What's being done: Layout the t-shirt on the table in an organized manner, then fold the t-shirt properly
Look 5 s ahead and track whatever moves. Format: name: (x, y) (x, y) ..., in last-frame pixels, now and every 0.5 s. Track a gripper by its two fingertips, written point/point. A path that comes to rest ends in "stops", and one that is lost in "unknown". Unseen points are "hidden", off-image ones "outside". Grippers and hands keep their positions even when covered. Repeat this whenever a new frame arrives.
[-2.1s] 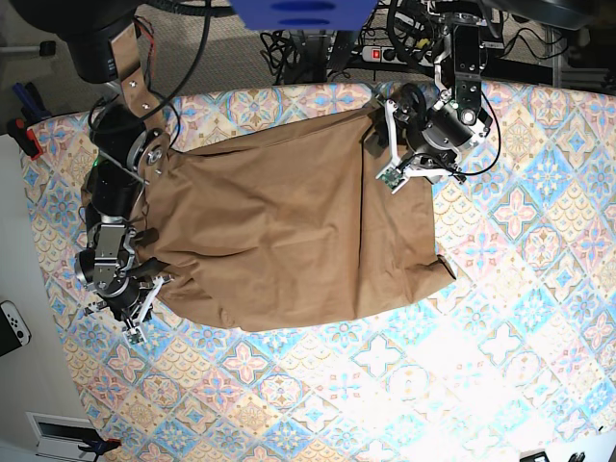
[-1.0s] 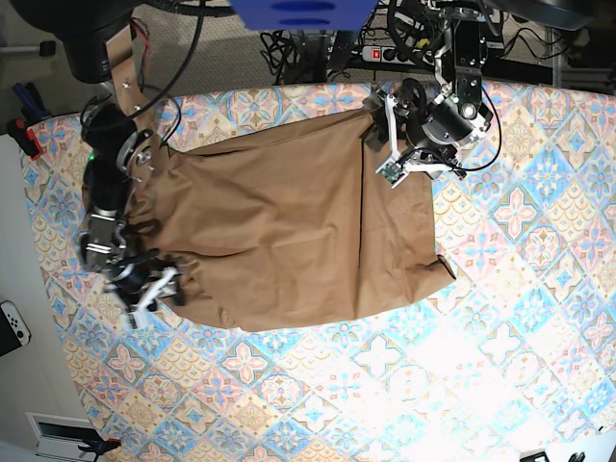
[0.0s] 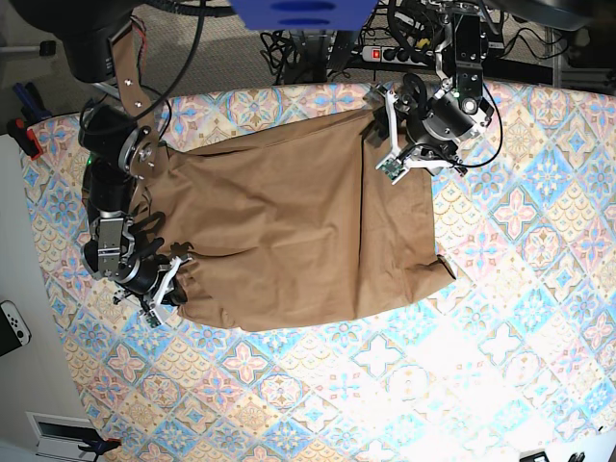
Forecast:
brown t-shirt: (281, 225) (268, 230) (256, 235) (245, 239) (245, 239) (245, 239) (245, 239) (245, 239) (245, 239) (245, 239) (240, 234)
robot's left gripper: (400, 165)/(380, 144) (401, 165)/(380, 144) (400, 162)/(379, 141) (400, 161)/(379, 141) (400, 163)/(379, 143) (407, 173)/(387, 152) (397, 183)/(378, 161) stops
robot's right gripper: (171, 278)/(169, 278) (131, 279)/(130, 279) (80, 315)/(79, 315) (88, 316)/(70, 315) (63, 288)/(40, 288) (88, 178)/(65, 173) (90, 157)/(70, 148) (124, 151)/(108, 140) (103, 138)/(88, 126) (106, 141)/(92, 129) (116, 156)/(101, 145)

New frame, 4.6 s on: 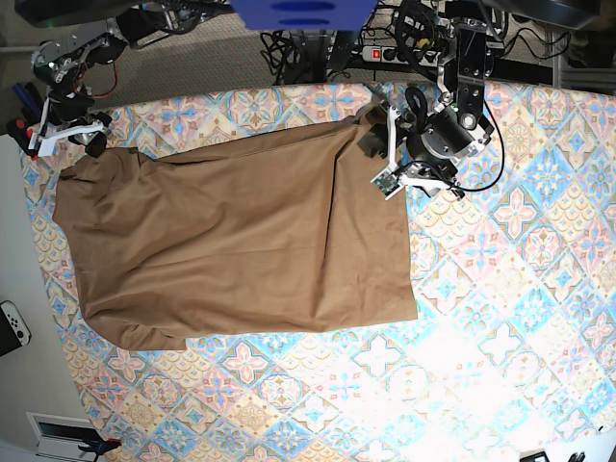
brown t-shirt: (245, 239) (239, 233) (233, 227) (224, 220) (220, 218) (220, 218) (220, 218) (220, 218) (220, 218) (224, 224) (228, 231)
robot's left gripper: (399, 184)/(380, 162) (399, 185)/(380, 162) (399, 185)/(380, 162) (398, 185)/(379, 163) (378, 162)/(357, 142) (386, 128)/(354, 101) (347, 122)/(328, 88) (337, 123)/(324, 97) (334, 119)/(333, 117) (390, 149)/(389, 147) (403, 171)/(402, 169)
robot's right gripper: (106, 141)/(92, 129) (116, 159)/(101, 149) (102, 150)/(102, 149) (63, 143)/(62, 142) (67, 137)/(66, 136) (74, 132)/(73, 132) (74, 132)/(73, 132) (73, 132)/(72, 131) (73, 132)/(72, 131) (64, 131)/(63, 131) (75, 147)/(74, 146)

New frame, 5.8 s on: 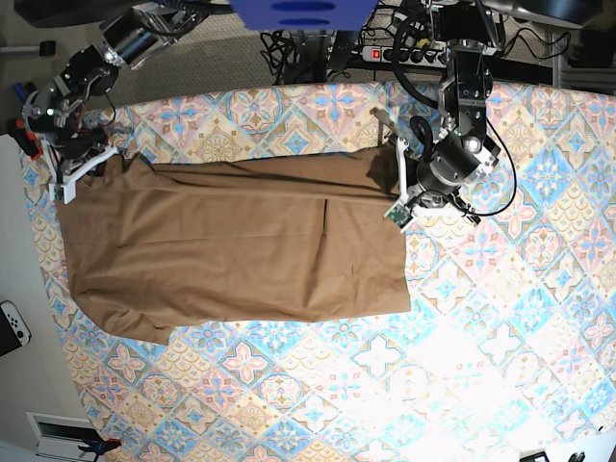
robot's left gripper: (407, 206)/(405, 204) (407, 221)/(406, 220) (405, 225)/(404, 223) (408, 213)/(407, 211) (409, 212)/(407, 211) (428, 233)/(413, 222) (424, 217)/(408, 205) (425, 208)/(408, 197) (425, 206)/(408, 195) (424, 207)/(408, 196) (432, 207)/(414, 199)
robot's right gripper: (102, 157)/(101, 157) (84, 204)/(83, 204) (102, 196)/(101, 196) (105, 223)/(104, 222) (117, 215)/(115, 214) (90, 245)/(70, 243) (57, 199)/(41, 190) (106, 181)/(93, 172) (96, 176)/(86, 165) (91, 171)/(81, 160) (105, 187)/(93, 177)

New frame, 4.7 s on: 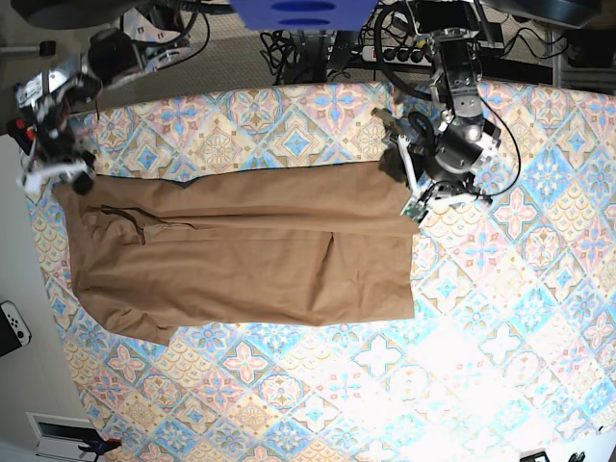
brown t-shirt: (241, 248) (241, 248) (240, 248) (240, 248) (239, 248) (239, 245) (247, 235) (259, 216) (251, 199) (248, 194) (248, 193)
robot's left gripper: (425, 204)/(408, 194) (434, 182)/(418, 176) (421, 190)/(409, 188) (402, 193)/(389, 189) (399, 199)/(387, 196) (399, 193)/(397, 193) (421, 176)/(420, 175) (438, 161)/(437, 161) (435, 146)/(434, 146) (437, 144)/(428, 140) (462, 145)/(451, 139)
robot's right gripper: (96, 180)/(85, 169) (105, 188)/(93, 178) (105, 180)/(93, 170) (104, 179)/(93, 170) (104, 179)/(93, 170) (90, 170)/(89, 169) (92, 167)/(91, 166) (93, 159)/(92, 158) (79, 136)/(78, 136) (81, 135)/(74, 132) (73, 144)/(57, 136)

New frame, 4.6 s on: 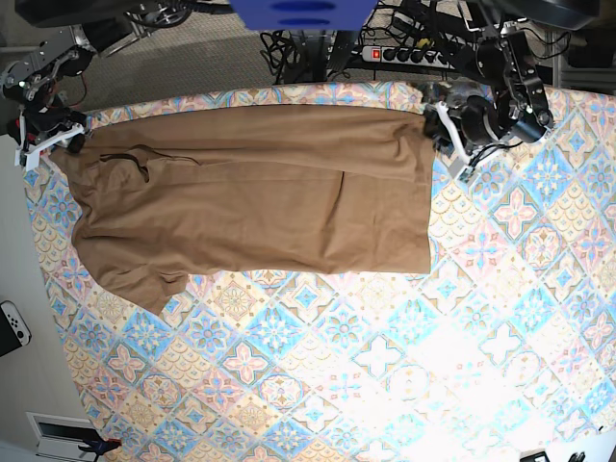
brown t-shirt: (247, 193) (248, 193) (248, 193) (248, 193) (248, 193) (248, 193) (248, 193) (248, 193) (248, 193) (253, 205) (253, 202)
robot's left gripper: (440, 144)/(430, 139) (462, 143)/(452, 137) (450, 182)/(439, 175) (412, 201)/(402, 193) (413, 195)/(403, 187) stops
robot's right gripper: (83, 135)/(72, 130) (70, 146)/(53, 138) (70, 161)/(51, 156) (91, 262)/(70, 262) (112, 281)/(94, 282) (125, 272)/(108, 272) (144, 262)/(127, 268) (137, 261)/(136, 262) (129, 264)/(128, 264) (109, 273)/(108, 274) (91, 270)/(90, 270)

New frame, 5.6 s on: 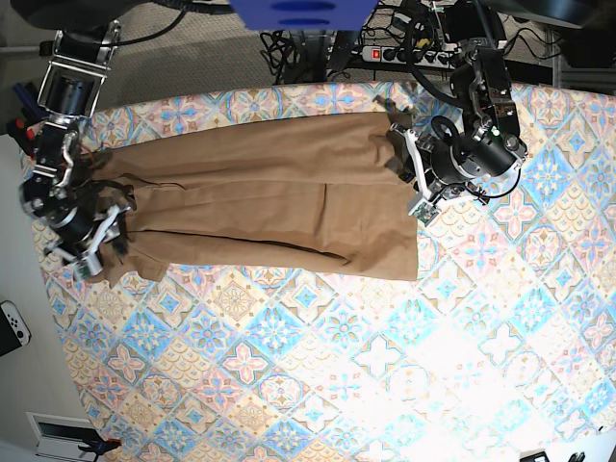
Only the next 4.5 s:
robot's left gripper: (412, 192)/(401, 184) (412, 192)/(401, 184) (411, 191)/(401, 183) (411, 191)/(400, 182) (411, 191)/(400, 183) (411, 191)/(401, 183) (468, 221)/(454, 217) (477, 264)/(454, 259) (421, 265)/(401, 259) (394, 261)/(388, 258)
robot's right gripper: (115, 243)/(95, 251) (100, 241)/(76, 247) (99, 247)/(75, 253) (118, 265)/(94, 274) (127, 262)/(104, 269) (117, 264)/(115, 265) (116, 265)/(115, 265) (106, 254)/(105, 254) (94, 262)/(93, 262) (94, 262)/(93, 262)

